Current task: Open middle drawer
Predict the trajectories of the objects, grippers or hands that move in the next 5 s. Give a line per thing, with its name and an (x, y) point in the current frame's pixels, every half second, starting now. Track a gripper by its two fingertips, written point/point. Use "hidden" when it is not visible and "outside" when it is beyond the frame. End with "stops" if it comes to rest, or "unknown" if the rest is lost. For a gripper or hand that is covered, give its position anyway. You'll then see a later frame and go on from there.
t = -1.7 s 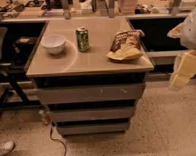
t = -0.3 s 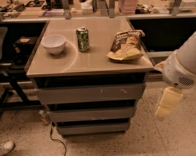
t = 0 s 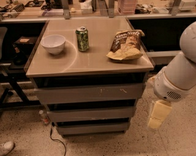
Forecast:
robot gripper: (151, 129)/(148, 80) (149, 131)/(147, 83) (141, 135)/(142, 91) (132, 138)/(138, 99) (128, 136)/(136, 101) (127, 142)/(135, 109) (124, 144)/(132, 113) (120, 142)/(129, 114) (118, 140)/(127, 113) (114, 134)/(123, 109) (111, 129)/(119, 106)

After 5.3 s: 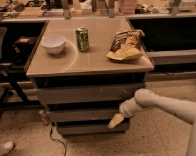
gray wooden drawer: (91, 108) (91, 108) (91, 108) (91, 110) (92, 111) (91, 112) (91, 113) (92, 115) (92, 116) stops
robot gripper: (110, 127)/(119, 104) (110, 127)/(119, 105) (110, 127)/(119, 105) (111, 128)/(120, 106) (112, 130)/(121, 107) (113, 131)/(123, 109) (115, 132)/(124, 110) (116, 136)/(125, 112) (115, 135)/(124, 113) (113, 135)/(122, 113) (113, 137)/(122, 115)

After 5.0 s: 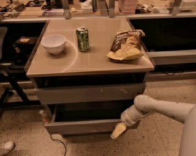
gray wooden drawer: (92, 116) (92, 119) (92, 121) (92, 121) (92, 121) (92, 121) (92, 121) (92, 121) (92, 121) stops
robot gripper: (113, 137)/(122, 115) (115, 143)/(123, 119) (118, 150)/(126, 123) (120, 154)/(128, 126) (121, 155)/(128, 126) (117, 146)/(124, 121) (116, 140)/(122, 117) (118, 142)/(125, 121) (120, 144)/(127, 123) (121, 145)/(128, 124) (124, 147)/(131, 126)

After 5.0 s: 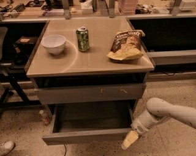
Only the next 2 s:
gray wooden drawer: (92, 122) (92, 125) (92, 126) (92, 126) (92, 128)
robot gripper: (124, 147)/(131, 126) (129, 152)/(136, 130) (130, 154)/(138, 132) (130, 154)/(137, 132) (130, 155)/(138, 134)

